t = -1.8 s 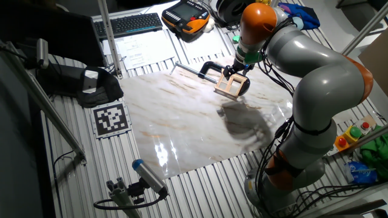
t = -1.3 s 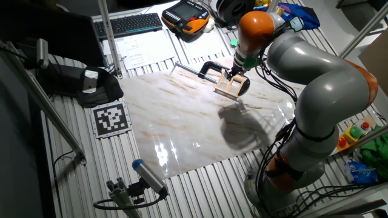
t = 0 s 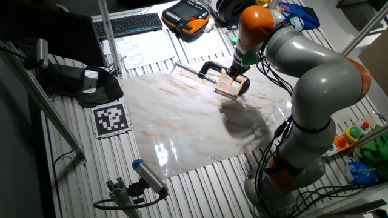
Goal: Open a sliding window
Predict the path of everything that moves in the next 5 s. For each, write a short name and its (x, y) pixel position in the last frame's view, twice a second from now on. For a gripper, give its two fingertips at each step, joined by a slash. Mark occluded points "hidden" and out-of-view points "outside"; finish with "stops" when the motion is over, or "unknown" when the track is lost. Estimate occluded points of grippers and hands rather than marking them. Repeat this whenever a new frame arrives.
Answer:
gripper: (233, 79)/(233, 79) (231, 81)/(231, 81) (231, 82)/(231, 82) (231, 82)/(231, 82) (230, 83)/(230, 83) (228, 84)/(228, 84) (227, 84)/(227, 84) stops

